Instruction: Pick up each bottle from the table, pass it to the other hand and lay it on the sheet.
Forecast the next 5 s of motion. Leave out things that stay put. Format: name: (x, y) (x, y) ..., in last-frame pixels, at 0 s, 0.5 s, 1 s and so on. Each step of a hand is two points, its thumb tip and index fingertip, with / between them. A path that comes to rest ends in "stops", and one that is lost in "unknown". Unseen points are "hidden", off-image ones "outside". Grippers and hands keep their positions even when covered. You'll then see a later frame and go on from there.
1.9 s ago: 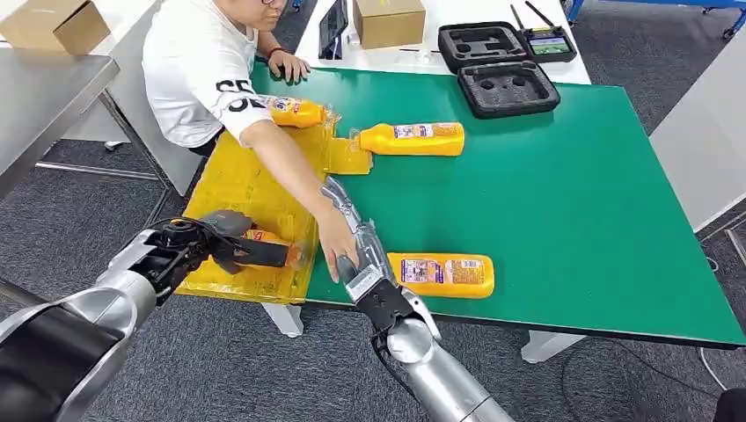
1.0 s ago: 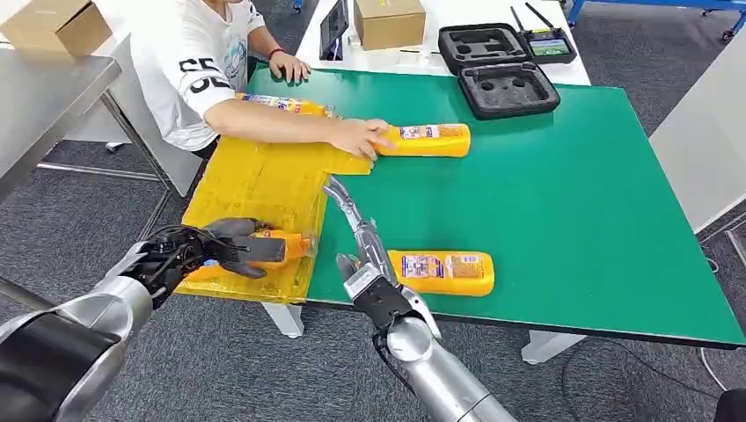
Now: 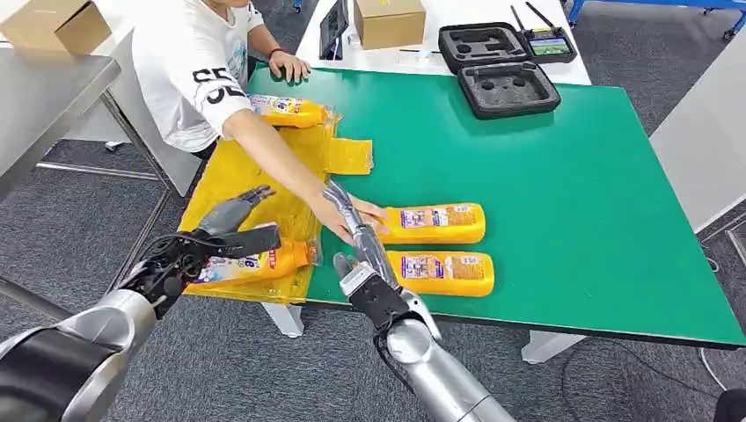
orange detergent bottle: (249, 261) (250, 260) (252, 257) (256, 182) (266, 138) (268, 131) stops
left robot hand: (275, 239)/(274, 191) (286, 217)/(278, 151) (177, 224)/(141, 162) (171, 254)/(138, 194) (182, 264)/(152, 206) (190, 263)/(162, 207) (189, 263)/(162, 207) (188, 263)/(161, 209) (189, 266)/(163, 212) (191, 269)/(165, 216) (192, 270)/(167, 218)
right robot hand: (338, 255)/(328, 183) (328, 265)/(315, 196) (348, 237)/(329, 187) (406, 220)/(403, 167) (436, 244)/(429, 182) (431, 274)/(411, 209) (429, 277)/(408, 209) (429, 294)/(403, 230) (436, 300)/(409, 237) (442, 306)/(414, 244) (448, 310)/(419, 249)
human hand on the left: (386, 213)/(388, 231) (283, 117)/(296, 130) (221, 209)/(221, 233) (223, 159)/(219, 179) (240, 116)/(235, 130) (211, 26)/(219, 37) outside outside outside outside (216, 152)/(210, 173)
human hand on the right: (277, 76)/(289, 82) (277, 76)/(289, 81) (277, 76)/(289, 80) (277, 76)/(289, 80) (269, 65)/(280, 67) (277, 65)/(289, 65) (269, 65)/(280, 66) outside outside outside outside

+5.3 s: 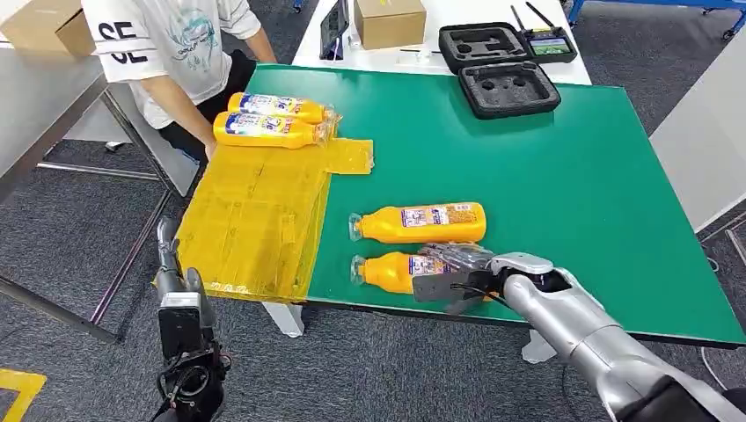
orange detergent bottle: (425, 274) (427, 279) (401, 267) (375, 263) (348, 263) (322, 263) (312, 270) (302, 277) (294, 276) (287, 268) (217, 209)
left robot hand: (192, 270)/(167, 218) (189, 269)/(163, 220) (189, 270)/(170, 222) (217, 271)/(204, 218) (265, 272)/(256, 210) (312, 273)/(308, 203) (313, 276)/(311, 211) (313, 280)/(315, 220) (310, 277)/(304, 229) (309, 270)/(293, 224) (248, 209)/(187, 191)
right robot hand: (450, 310)/(421, 249) (445, 303)/(422, 253) (419, 295)/(397, 241) (388, 294)/(377, 238) (356, 299)/(359, 241) (323, 303)/(342, 244) (313, 308)/(329, 249) (303, 314)/(317, 255) (293, 317)/(308, 249) (299, 308)/(302, 243) (317, 289)/(291, 233)

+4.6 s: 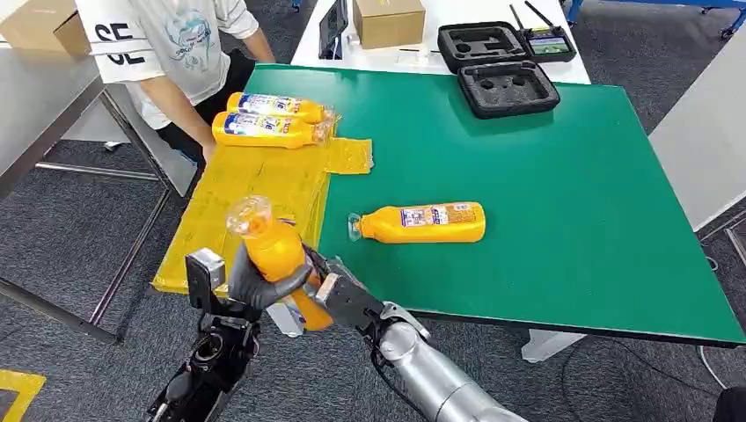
orange detergent bottle: (286, 266) (200, 195) (215, 186) (234, 204) (242, 224) (242, 244) (240, 252) (241, 251) (243, 264) (242, 267) (239, 268)
left robot hand: (309, 268)/(291, 223) (233, 195)/(161, 183) (229, 210)/(226, 159) (247, 233)/(265, 181) (258, 253)/(277, 204) (254, 270)/(273, 222) (254, 277)/(273, 230) (264, 277)/(284, 226) (283, 266)/(294, 229) (290, 244)/(290, 195) (294, 219)/(283, 151)
right robot hand: (301, 305)/(301, 242) (321, 284)/(289, 231) (339, 277)/(300, 210) (343, 275)/(300, 208) (342, 275)/(301, 209) (341, 277)/(300, 212) (338, 277)/(298, 216) (338, 277)/(299, 216) (335, 277)/(300, 218) stops

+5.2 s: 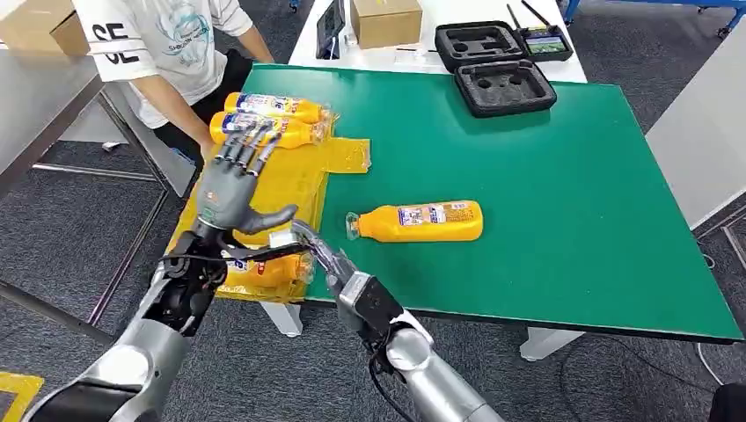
orange detergent bottle: (238, 268) (237, 267) (237, 267) (242, 208) (248, 163) stops
orange detergent bottle: (421, 224) (421, 224) (421, 224) (421, 224) (421, 224) (421, 224) (420, 230) (420, 242) (421, 256) stops
left robot hand: (295, 209)/(280, 134) (252, 182)/(204, 98) (211, 217)/(177, 175) (220, 228)/(192, 185) (225, 229)/(201, 188) (229, 231)/(206, 190) (230, 234)/(207, 194) (230, 238)/(209, 199) stops
right robot hand: (330, 281)/(294, 222) (333, 268)/(313, 213) (413, 196)/(410, 130) (447, 219)/(446, 154) (456, 242)/(451, 182) (453, 249)/(450, 190) (446, 253)/(444, 193) (436, 254)/(432, 194) (420, 255)/(412, 193) (408, 272)/(395, 212) (418, 278)/(401, 222)
human hand on the left: (217, 146)/(211, 166) (211, 154)/(199, 175) (202, 212)/(165, 247) (215, 179)/(192, 208) (209, 129)/(203, 153) (264, 145)/(263, 169) (332, 192)/(333, 212) (365, 233)/(366, 253) (360, 233)/(360, 256) (329, 198)/(333, 218) (260, 131)/(259, 147)

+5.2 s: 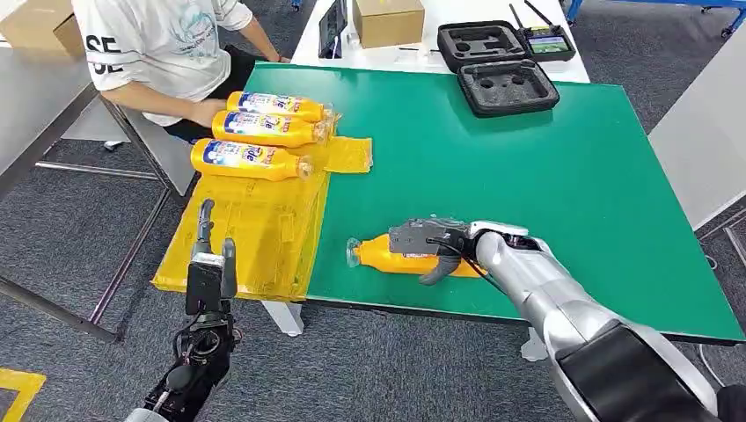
orange detergent bottle: (420, 255) (420, 255) (420, 256) (420, 262) (415, 261) (395, 240) (375, 220) (353, 231) (330, 248) (331, 251) (330, 255)
left robot hand: (228, 239)/(209, 200) (228, 239)/(209, 200) (230, 240)/(210, 201) (231, 242)/(212, 204) (231, 242)/(211, 206) (239, 241)/(218, 205) (246, 240)/(225, 204) (293, 258)/(268, 203) (335, 284)/(296, 234) (333, 286)/(303, 228) (338, 291)/(305, 233)
right robot hand: (422, 281)/(403, 226) (427, 277)/(410, 222) (443, 282)/(426, 226) (448, 292)/(433, 237) (440, 286)/(433, 235) (411, 275)/(421, 225) (381, 265)/(410, 215) (353, 279)/(387, 228) (328, 302)/(360, 249) (329, 303)/(362, 251) (326, 308)/(360, 256)
human hand on the left: (232, 104)/(230, 119) (222, 120)/(216, 136) (218, 126)/(211, 142) stops

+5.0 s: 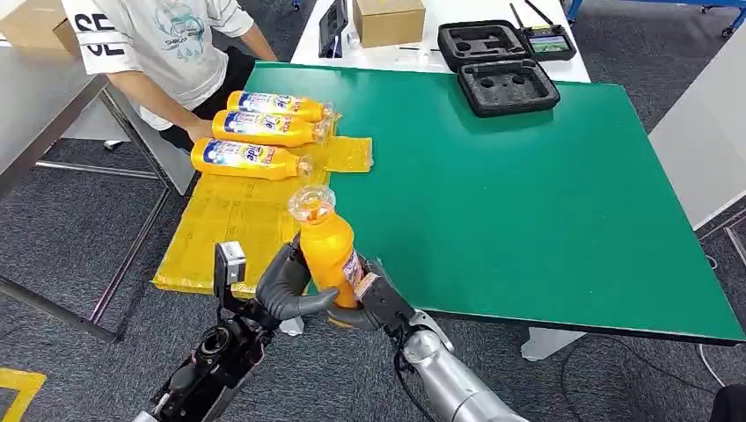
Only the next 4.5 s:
orange detergent bottle: (330, 255) (321, 267) (313, 274) (304, 275) (301, 266) (231, 228) (217, 201) (216, 201) (225, 220) (233, 240)
left robot hand: (338, 291)/(305, 233) (340, 287)/(324, 224) (337, 284)/(330, 224) (325, 283)/(317, 240) (325, 276)/(315, 234) (263, 228)/(196, 215) (233, 221)/(224, 179) (228, 229)/(242, 177) (240, 248)/(253, 198) (251, 267)/(264, 219)
right robot hand: (326, 308)/(360, 256) (318, 315)/(352, 265) (312, 321)/(344, 270) (308, 324)/(336, 270) (303, 321)/(321, 241) (347, 266)/(354, 195) (383, 269)/(373, 180) (392, 270)/(375, 177) (383, 270)/(364, 182) (373, 270)/(353, 187)

